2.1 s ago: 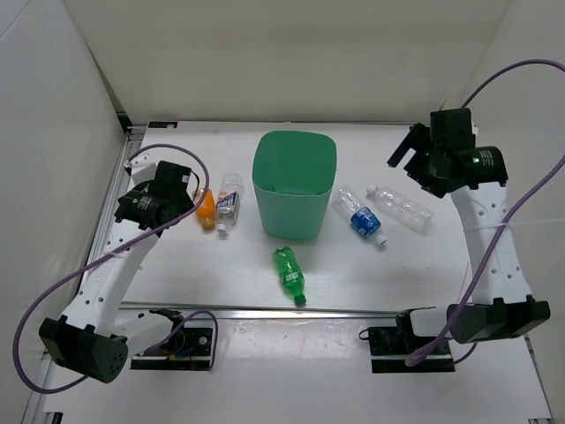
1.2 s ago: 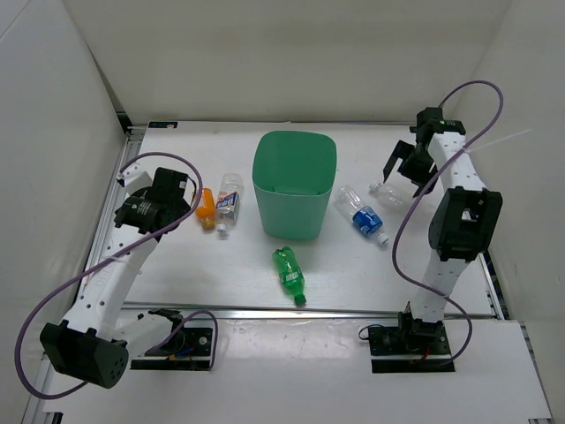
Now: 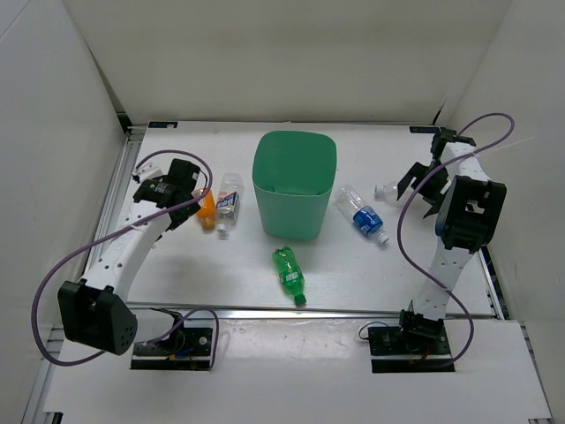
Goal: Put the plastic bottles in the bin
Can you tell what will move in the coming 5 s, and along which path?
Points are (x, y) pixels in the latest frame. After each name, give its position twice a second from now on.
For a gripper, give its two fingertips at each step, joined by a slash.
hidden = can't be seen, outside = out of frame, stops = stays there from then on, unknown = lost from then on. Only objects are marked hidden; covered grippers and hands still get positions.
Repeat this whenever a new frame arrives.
clear unlabelled bottle: (411, 192) (404, 179) (404, 174) (420, 169) hidden (442, 189) (444, 187) (440, 174) (414, 145) (325, 117) (297, 172)
robot's left gripper: (157, 232)/(183, 213) (160, 235)/(185, 216) (159, 243)/(185, 225) (157, 248)/(183, 230) (164, 248)/(190, 231) (168, 241)/(194, 225) (166, 244)/(193, 228) (163, 252)/(190, 237) (167, 236)/(193, 219) (169, 218)/(197, 202) (166, 216)/(194, 200)
robot's right gripper: (399, 200)/(424, 217) (394, 191)/(416, 209) (394, 147)/(412, 168) (388, 169)/(408, 185) (403, 141)/(424, 160) (440, 168)/(462, 187) (429, 191)/(451, 206) (427, 194)/(441, 204) (406, 143)/(421, 156) (305, 136)/(324, 140) (291, 159)/(323, 160)

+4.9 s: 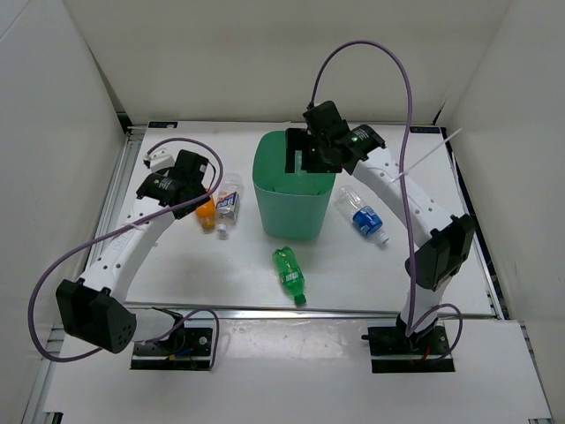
clear unlabelled bottle: (300, 168) (285, 185) stops
small orange bottle: (205, 208) (205, 208) (205, 208) (205, 208) (204, 210) (226, 131) (296, 170) (308, 199) stops
clear bottle with blue label: (360, 216) (360, 216) (360, 216) (360, 216) (360, 216) (360, 216) (360, 216) (360, 216) (360, 216) (362, 218) (376, 189)
robot's left gripper: (165, 217)/(193, 201) (188, 182)/(214, 168) (181, 197)/(203, 182) (190, 205)/(212, 191) (192, 212)/(212, 200) (207, 123)/(227, 103) (281, 140)/(309, 129) (217, 151)/(245, 135) (198, 185)/(225, 168) (188, 188)/(214, 170) (183, 198)/(209, 179)
robot's right gripper: (288, 168)/(320, 168) (329, 128)/(365, 134) (333, 150)/(367, 155) (343, 144)/(375, 151) (342, 145)/(374, 152) (342, 145)/(374, 152) (348, 148)/(380, 157) (363, 183)/(396, 191) (352, 208)/(382, 211) (350, 216)/(377, 220) (369, 198)/(385, 203)

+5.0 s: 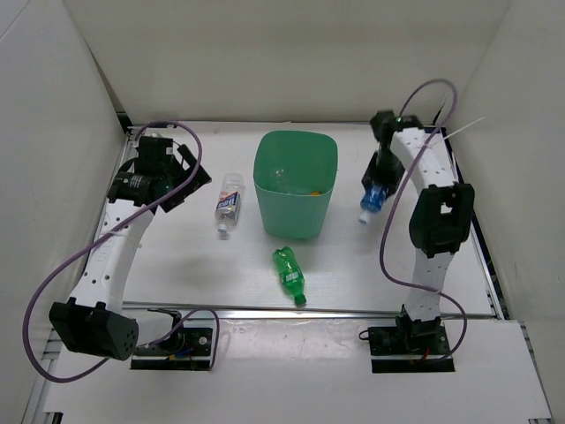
clear bottle with blue label: (377, 190) (327, 147) (291, 171) (283, 181) stops
clear bottle with blue, white and orange label: (229, 204) (229, 204) (229, 204) (229, 204) (228, 204) (233, 176) (272, 113) (308, 179) stops
green bottle: (290, 275) (290, 275) (290, 275) (290, 275) (290, 275) (290, 275) (290, 275) (290, 275) (290, 275) (289, 275) (281, 265)
robot's left gripper: (183, 198)/(208, 179) (180, 204)/(205, 185) (180, 202)/(205, 184) (208, 187)/(233, 178) (223, 207)/(246, 199) (215, 179)/(231, 173) (270, 101)/(290, 95) (266, 131)/(298, 127) (168, 172)/(200, 155) (154, 203)/(187, 186) (151, 209)/(184, 193)
robot's right gripper: (369, 197)/(385, 203) (318, 112)/(337, 114) (295, 136)/(328, 136) (329, 112)/(366, 116) (334, 128)/(372, 131) (341, 133)/(380, 136) (338, 137)/(376, 140) (330, 176)/(364, 172) (295, 250)/(321, 232) (282, 279)/(304, 258) (273, 275)/(284, 265)

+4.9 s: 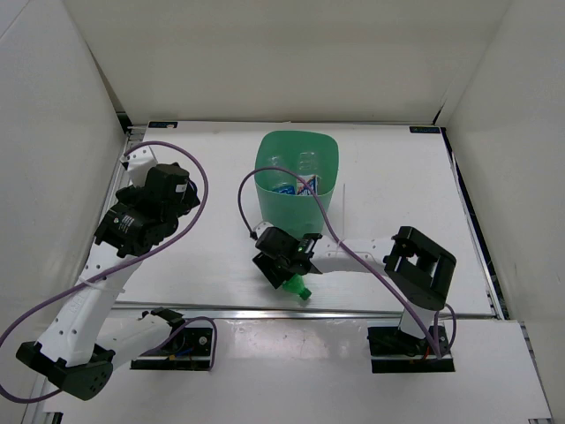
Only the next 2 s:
green bottle: (286, 276) (251, 208) (296, 146) (283, 186) (277, 185)
robot's left gripper: (151, 209)/(184, 193) (144, 212)/(177, 193) (154, 213)/(187, 198) (156, 211)/(188, 195) (146, 224)/(172, 203)
robot's right gripper: (272, 279)/(288, 265) (237, 205)/(255, 192) (279, 131)/(299, 123) (299, 131)/(333, 129) (337, 155)/(364, 165)

